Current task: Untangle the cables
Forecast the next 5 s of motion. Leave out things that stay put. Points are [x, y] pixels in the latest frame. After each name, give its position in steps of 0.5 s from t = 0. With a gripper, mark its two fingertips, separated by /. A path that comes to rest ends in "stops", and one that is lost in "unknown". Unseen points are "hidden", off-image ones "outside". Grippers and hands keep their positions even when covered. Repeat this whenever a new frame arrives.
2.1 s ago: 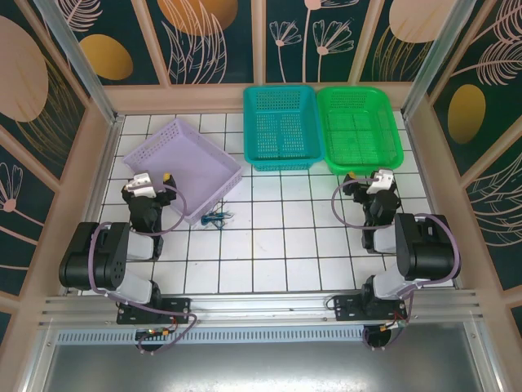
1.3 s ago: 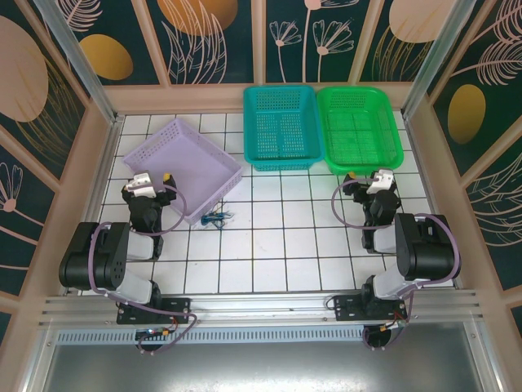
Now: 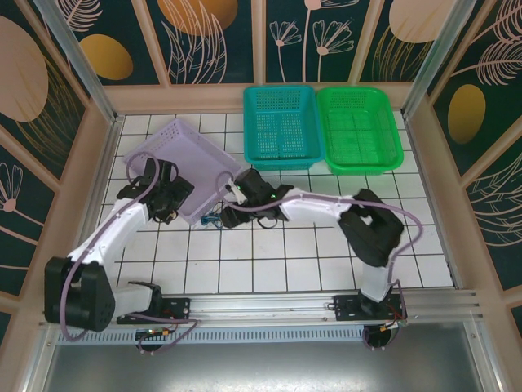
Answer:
lavender plastic basket: [183, 171] [187, 159] [188, 152] stops
blue and black cable bundle: [215, 219] [215, 219] [215, 219] [210, 217] [234, 216] [265, 225] [270, 224] [275, 222] [276, 216] [275, 208] [274, 201]
thin yellow cable: [217, 218] [217, 218] [217, 218] [211, 216] [234, 215] [265, 223] [269, 221] [273, 220] [274, 213] [274, 204] [273, 197]
robot's left gripper: [173, 211]/[187, 191] [170, 189]/[179, 182] [157, 178]/[173, 172] [161, 178]/[176, 168] [205, 201]/[216, 193] [248, 220]/[261, 215] [256, 224]/[271, 223] [269, 223]/[269, 223] [264, 209]/[264, 209] [266, 204]/[266, 204] [266, 188]/[266, 188]
robot's right gripper: [226, 218]/[241, 210] [226, 201]/[239, 211] [216, 211]/[224, 227] [220, 219]/[221, 220] [244, 213]/[244, 213] [276, 222]/[276, 222] [284, 221]/[284, 221] [287, 221]/[287, 221] [291, 212]/[297, 221] [278, 199]/[283, 212] [283, 206]/[283, 206]

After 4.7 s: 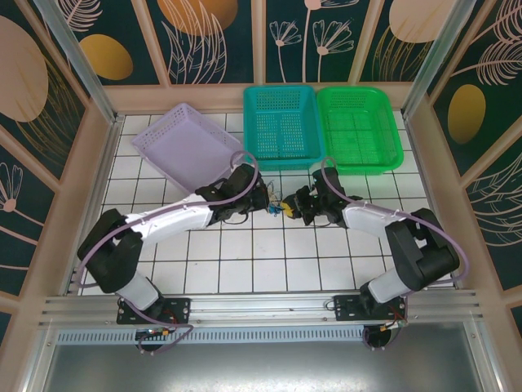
blue and black cable bundle: [274, 204] [274, 199] [273, 193] [272, 188] [267, 189] [261, 191] [267, 193] [276, 184] [282, 182] [282, 179] [276, 177]
thin yellow cable: [273, 201] [273, 195] [273, 189] [272, 184] [271, 178] [264, 182] [269, 186] [276, 180] [282, 180] [283, 176] [277, 174]
robot's left gripper: [265, 197]/[265, 197] [264, 183]/[264, 183] [268, 179]/[268, 179] [271, 180]/[271, 180] [274, 165]/[274, 165] [268, 163]/[268, 163] [261, 158]/[273, 154] [255, 182]/[268, 172] [273, 192]/[282, 182] [270, 190]/[279, 179] [259, 163]/[273, 152]
robot's right gripper: [282, 205]/[283, 207] [287, 203]/[292, 211] [284, 191]/[301, 184] [278, 193]/[290, 184] [273, 190]/[274, 189] [257, 198]/[257, 198] [268, 198]/[269, 198] [277, 190]/[278, 190] [279, 187]/[279, 188] [281, 181]/[282, 182] [284, 188]/[285, 188]

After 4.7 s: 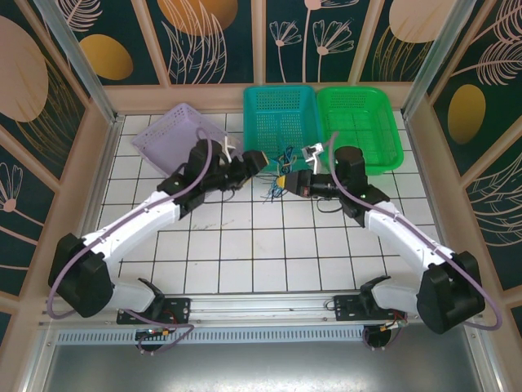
blue and black cable bundle: [280, 176] [273, 178] [266, 181] [264, 185] [276, 189] [263, 202] [273, 172] [276, 177] [275, 178] [274, 182] [281, 187]
thin yellow cable: [281, 172] [274, 175] [266, 178] [264, 182] [274, 187] [265, 192] [270, 169] [272, 172] [272, 173] [274, 176] [280, 179]
robot's left gripper: [255, 172]/[267, 162] [254, 177]/[269, 161] [252, 184]/[262, 156] [263, 190]/[272, 173] [272, 179]/[272, 179] [273, 172]/[273, 172] [267, 157]/[268, 157] [271, 161]/[271, 160] [272, 161]/[272, 160] [270, 167]/[271, 167] [256, 176]/[266, 173]
robot's right gripper: [278, 182]/[279, 182] [287, 188]/[288, 187] [289, 192]/[290, 191] [281, 193]/[281, 192] [280, 193]/[281, 192] [261, 206]/[262, 206] [281, 187]/[285, 186] [284, 170]/[293, 165] [272, 179]/[276, 178] [281, 181]/[281, 181] [290, 189]/[290, 189]

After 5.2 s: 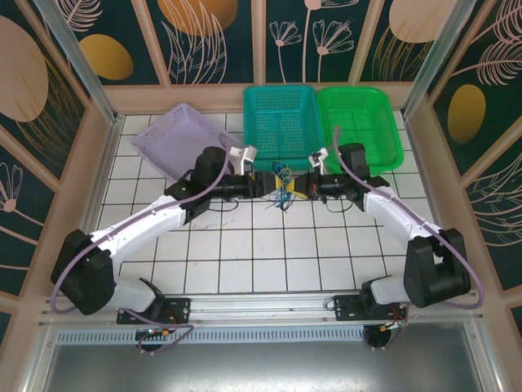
blue and black cable bundle: [283, 189] [283, 192] [284, 194] [292, 199] [296, 208] [306, 217] [299, 225] [293, 233] stops
thin yellow cable: [283, 180] [281, 185] [279, 190] [276, 197] [280, 208] [302, 213] [296, 218] [290, 223] stops
robot's left gripper: [270, 184]/[279, 182] [276, 186]/[280, 186] [273, 188]/[273, 188] [255, 196]/[255, 196] [252, 206]/[252, 206] [240, 212]/[249, 210] [263, 197]/[272, 192] [271, 209]/[279, 202] [276, 215]/[283, 208] [281, 210]/[286, 205] [286, 211]/[286, 211]
robot's right gripper: [288, 189]/[288, 189] [282, 192]/[282, 192] [291, 197]/[291, 197] [311, 200]/[311, 201] [312, 210]/[312, 210] [316, 220]/[316, 220] [300, 234]/[300, 234] stops

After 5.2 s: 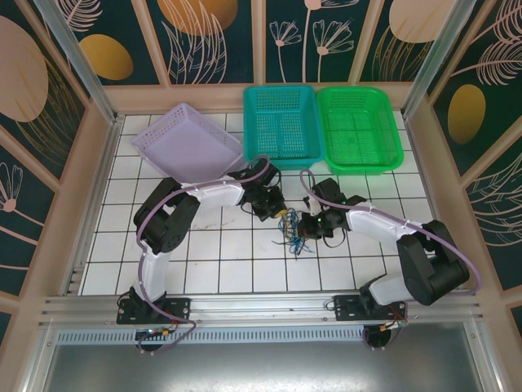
blue and black cable bundle: [293, 233] [311, 215] [323, 213] stops
thin yellow cable: [289, 223] [241, 211] [245, 212] [262, 194] [270, 185] [272, 183] [273, 182] [270, 187] [266, 199] [267, 204] [271, 198]
robot's left gripper: [283, 212]/[283, 212] [238, 187]/[238, 187] [233, 190]/[233, 190] [248, 173]/[248, 173] [257, 165]/[257, 165] [264, 161]/[264, 161] [266, 162]/[266, 162] [267, 167]/[267, 167] [263, 187]/[263, 187] [263, 185]/[263, 185] [265, 178]/[265, 178]
robot's right gripper: [299, 234]/[299, 234] [319, 217]/[320, 218] [325, 210]/[330, 213] [300, 188]/[309, 197] [286, 180]/[292, 191] [291, 174]/[297, 186] [279, 171]/[281, 180] [282, 177]/[282, 177] [292, 180]/[292, 180] [293, 183]/[302, 177] [290, 201]/[296, 216]

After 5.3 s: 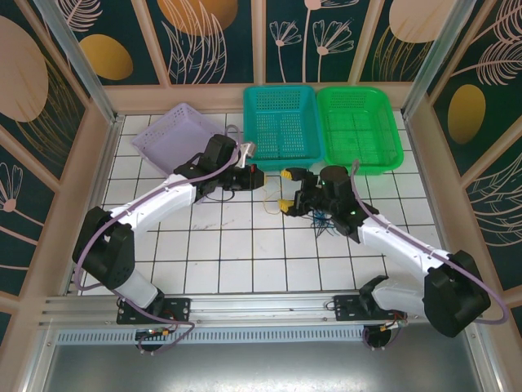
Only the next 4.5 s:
thin yellow cable: [272, 196] [272, 197] [274, 196] [280, 192] [288, 185] [297, 165] [303, 135] [299, 118] [287, 124] [279, 127]
robot's left gripper: [265, 180]/[265, 180] [268, 180]/[268, 180] [271, 183]/[271, 183] [271, 186]/[271, 186] [283, 185]/[283, 185] [284, 177]/[291, 178] [248, 152]/[270, 151] [200, 140]/[225, 133] [200, 153]/[224, 146] [226, 163]/[248, 158]
robot's right gripper: [282, 176]/[279, 199] [272, 169]/[269, 187] [286, 158]/[284, 166] [294, 163]/[294, 164] [297, 144]/[297, 145] [303, 131]/[303, 131] [310, 92]/[310, 92] [296, 90]/[296, 91] [278, 82]/[286, 94] [295, 89]/[312, 107]

